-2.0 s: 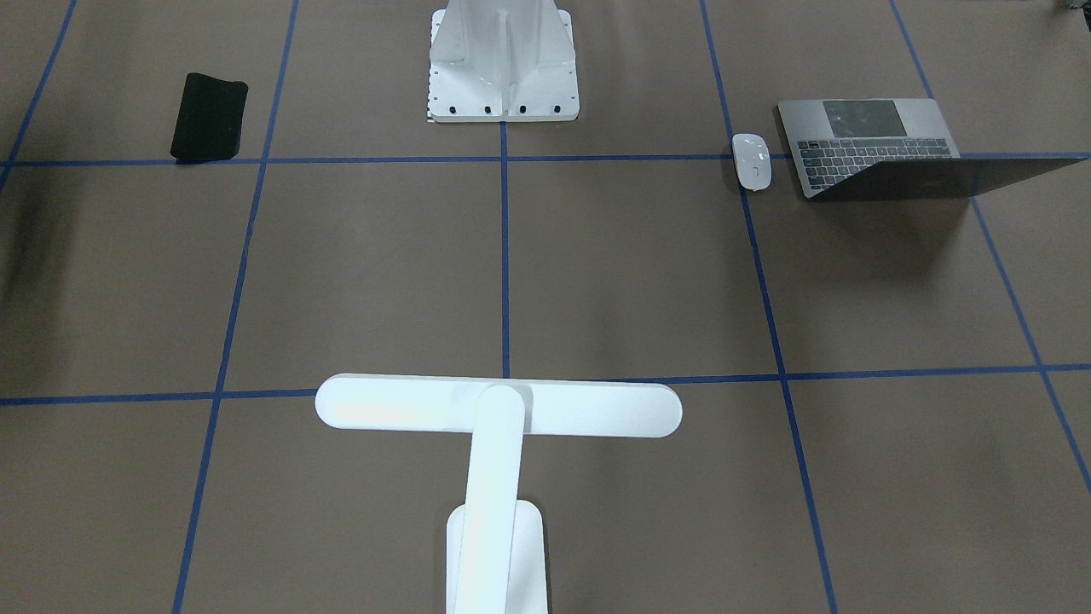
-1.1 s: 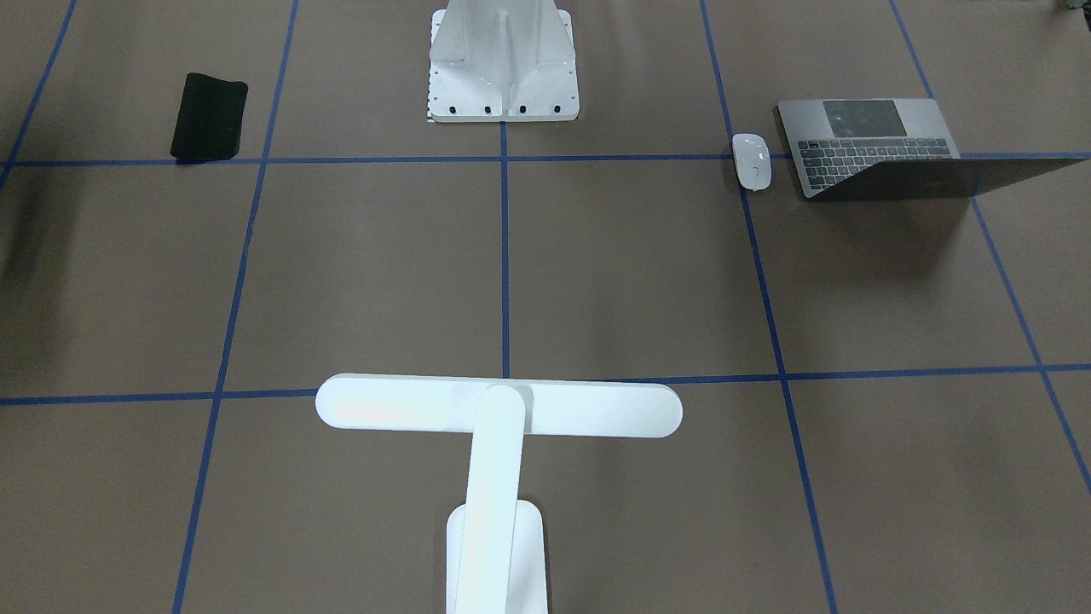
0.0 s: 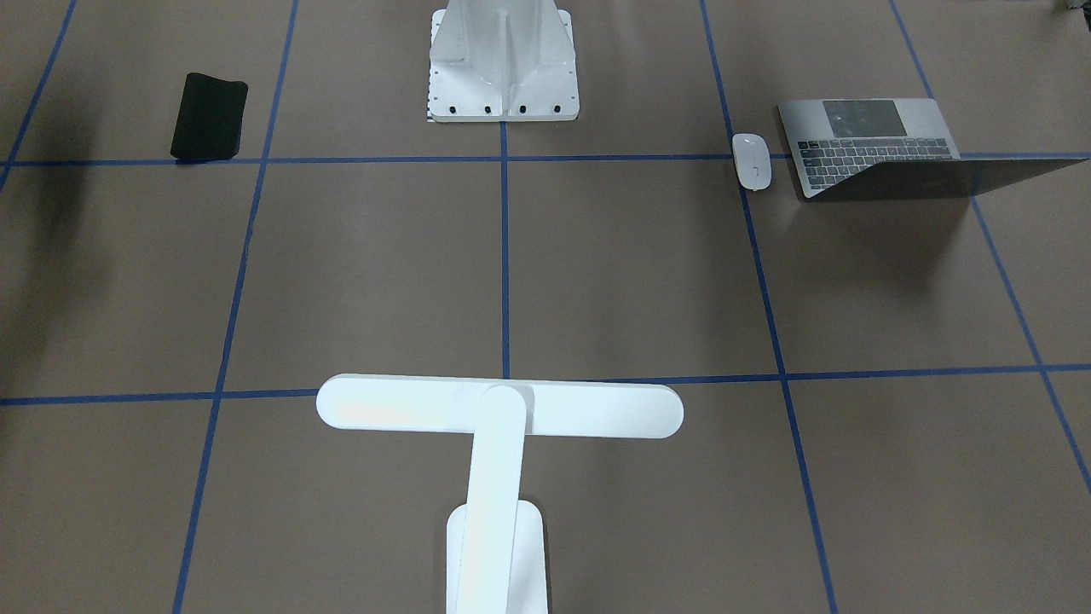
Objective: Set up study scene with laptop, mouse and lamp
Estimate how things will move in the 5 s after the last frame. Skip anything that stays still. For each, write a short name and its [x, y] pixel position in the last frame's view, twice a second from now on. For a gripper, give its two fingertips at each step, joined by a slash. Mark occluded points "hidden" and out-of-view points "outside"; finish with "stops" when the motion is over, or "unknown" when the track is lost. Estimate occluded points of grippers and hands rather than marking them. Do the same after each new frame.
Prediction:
robot's left gripper: outside outside outside outside outside outside outside [1077, 139]/outside [1070, 132]/outside [1068, 133]/outside [1055, 135]/[1074, 183]

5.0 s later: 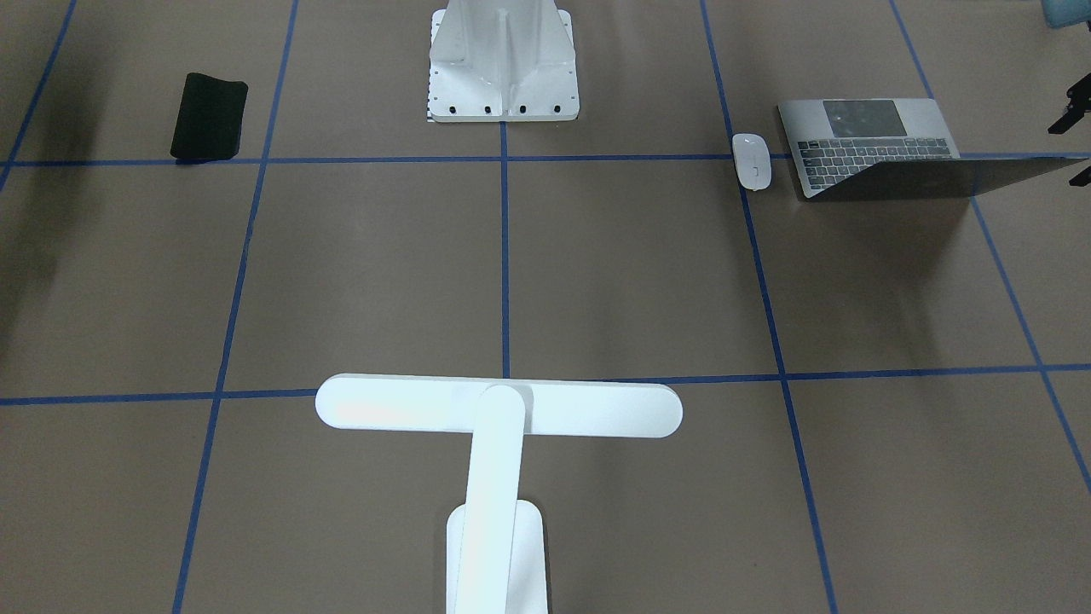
grey laptop: [900, 153] [899, 153] [898, 152] [896, 152] [895, 152] [893, 153] [890, 154] [884, 158] stops
robot's left gripper: [1055, 135]/[1074, 183] [1049, 137]/[1066, 183] [1041, 153]/[1049, 177] [1041, 163]/[1043, 168] [1033, 156]/[1034, 161] [1027, 142]/[1028, 146] [1020, 149]/[1021, 152] [1008, 148]/[1009, 152] stops

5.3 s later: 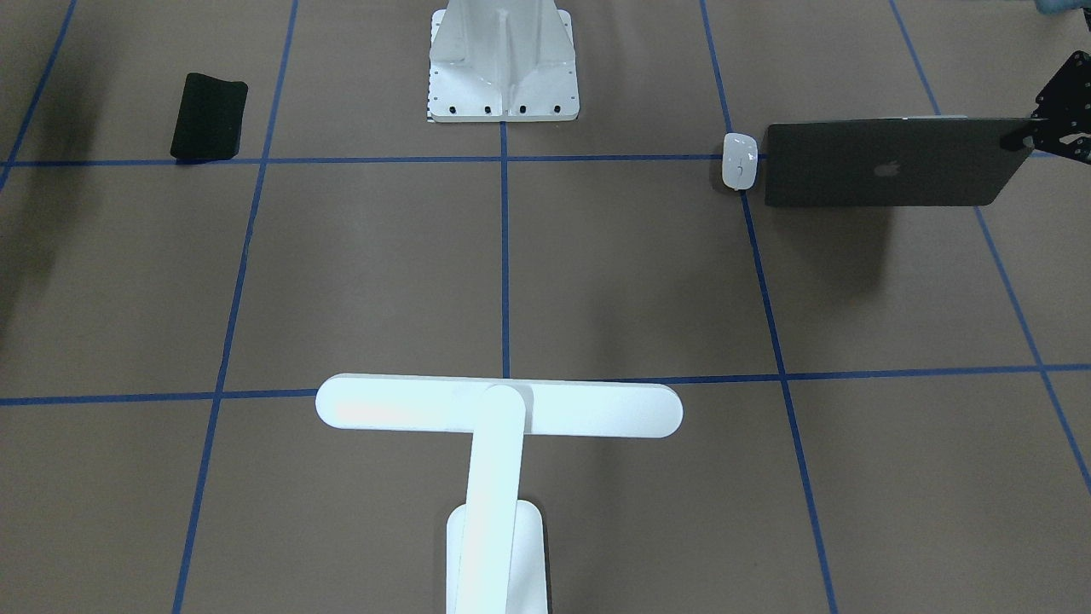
grey laptop: [886, 162] [895, 161] [895, 162] [890, 165] [885, 169] [860, 163] [834, 157] [808, 150] [775, 155] [742, 160] [720, 163]
robot's left gripper: [1006, 142]/[1006, 146] [1016, 135]/[1016, 139] [1017, 139]/[1016, 143] [1016, 144]/[1016, 148] [1010, 146]/[1010, 150] [997, 142]/[997, 146] [974, 129]/[974, 133] [939, 110]/[939, 115] [894, 108]/[894, 113] [852, 127]/[852, 132] [830, 133]/[830, 138]

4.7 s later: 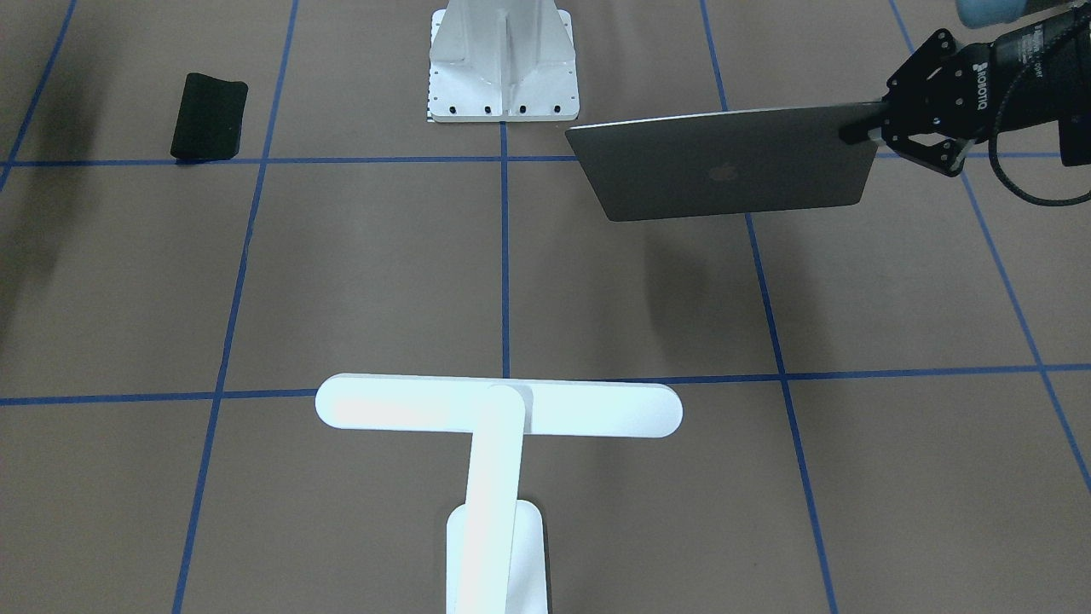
grey laptop: [726, 162] [714, 164] [701, 167] [689, 169] [692, 180] [696, 190] [705, 207] [724, 238] [738, 255] [751, 267] [754, 274]
robot's left gripper: [841, 132]/[841, 137] [821, 134]/[821, 138] [807, 138]/[806, 143] [797, 150]/[797, 155] [792, 156]/[792, 161] [798, 166]/[797, 171] [808, 190]/[808, 195] [827, 223]/[827, 228] [843, 253]/[843, 257] [856, 269]/[855, 273] [866, 280]/[865, 285]

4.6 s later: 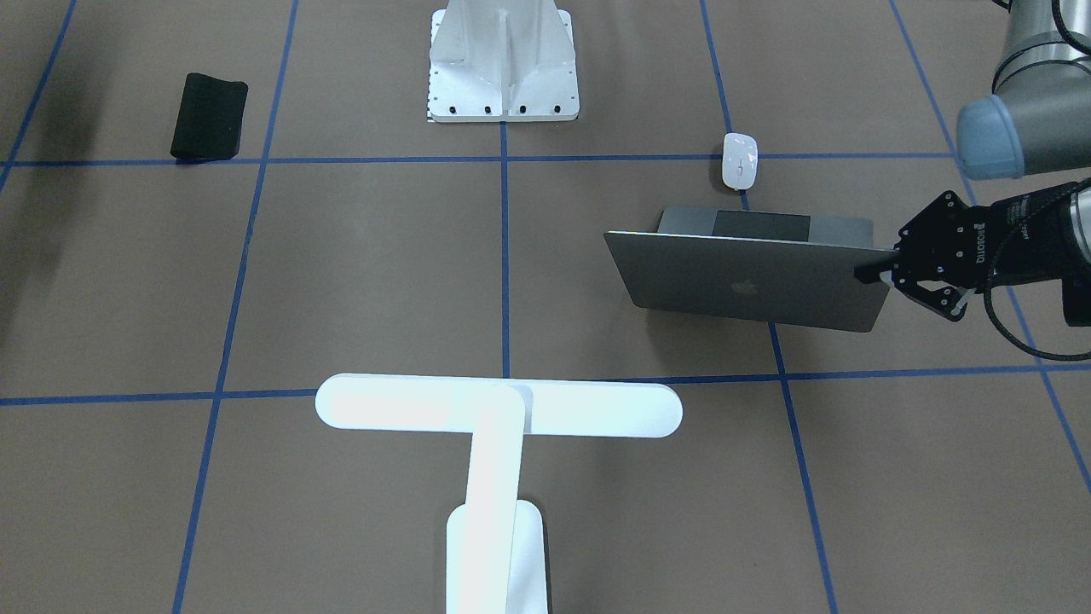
grey laptop: [753, 269] [755, 276] [754, 280] [751, 284] [748, 288] [722, 280] [695, 271] [669, 273] [644, 275] [628, 282] [611, 288]
robot's left gripper: [858, 271]/[857, 275] [868, 283]/[867, 287] [877, 293]/[877, 297] [874, 306]/[874, 309] [860, 311]/[860, 315] [823, 309]/[822, 313] [799, 308]/[799, 312] [770, 327]/[770, 331] [748, 331]/[748, 335] [738, 342]/[739, 346] [718, 350]/[719, 354]

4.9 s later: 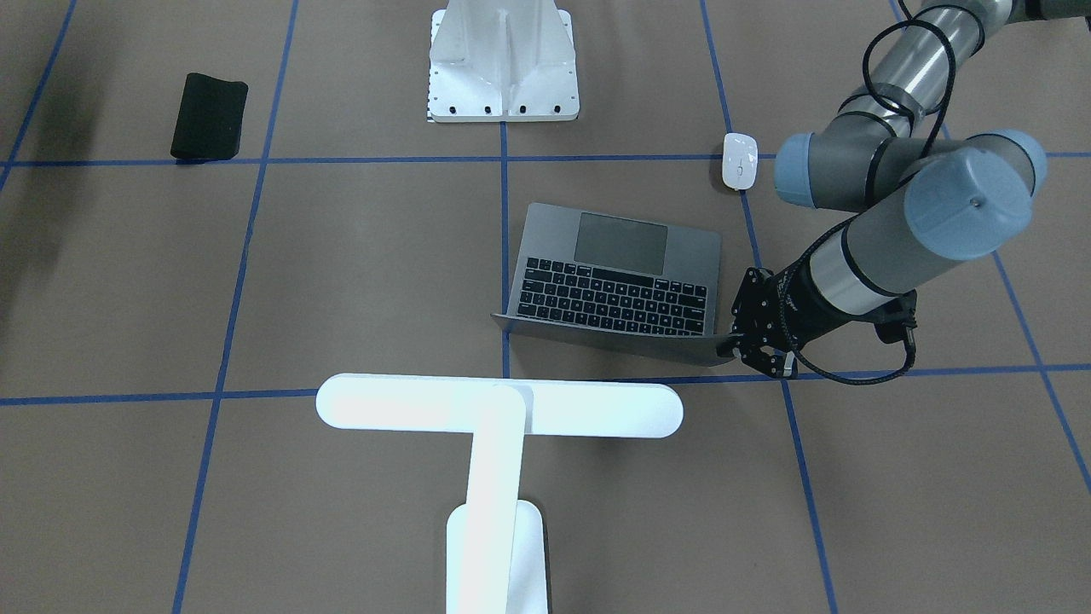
grey laptop: [615, 287] [598, 294] [581, 301] [564, 309] [555, 321] [546, 333] [538, 337] [531, 335] stops
robot's left gripper: [723, 349]/[724, 353] [700, 352]/[701, 356] [680, 353]/[681, 357] [674, 358]/[675, 362] [670, 364]/[672, 368] [665, 368]/[667, 372] [648, 361]/[649, 365] [633, 354]/[634, 358] [634, 351]/[634, 355] [636, 344]/[639, 363] [646, 324]/[657, 386]

